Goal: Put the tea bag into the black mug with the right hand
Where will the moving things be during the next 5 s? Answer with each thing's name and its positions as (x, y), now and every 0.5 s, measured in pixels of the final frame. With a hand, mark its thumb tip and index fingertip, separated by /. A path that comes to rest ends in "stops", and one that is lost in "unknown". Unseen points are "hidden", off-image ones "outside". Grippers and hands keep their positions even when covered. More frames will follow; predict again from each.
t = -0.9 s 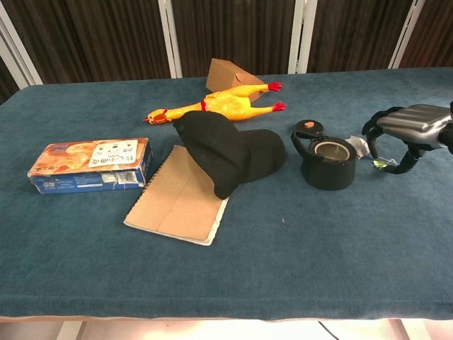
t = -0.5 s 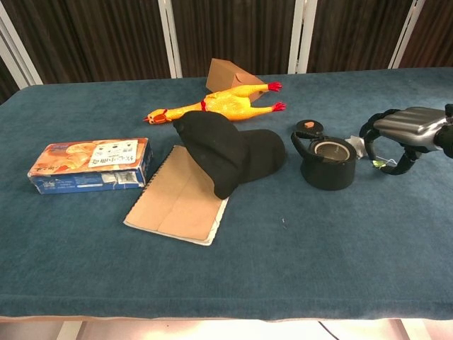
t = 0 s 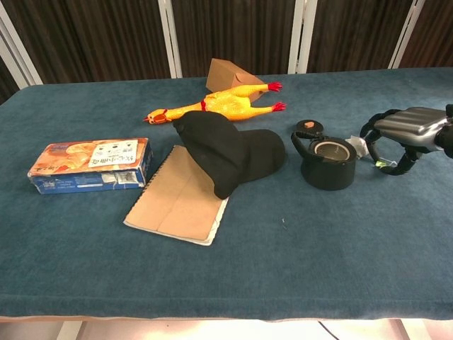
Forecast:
white tea bag with string and green tag: (359, 147) (360, 147) (360, 147) (360, 148) (317, 120) (323, 127) (327, 141) (330, 149) hidden hidden hidden
right robot hand: (380, 169)/(377, 161) (382, 162)/(381, 154) (379, 109)/(378, 101) (377, 64)/(377, 54) (357, 40)/(355, 30) (346, 42)/(345, 31) (347, 62)/(345, 51) (357, 91)/(355, 81) (387, 137)/(372, 119) (417, 129)/(407, 101) (431, 75)/(452, 50)

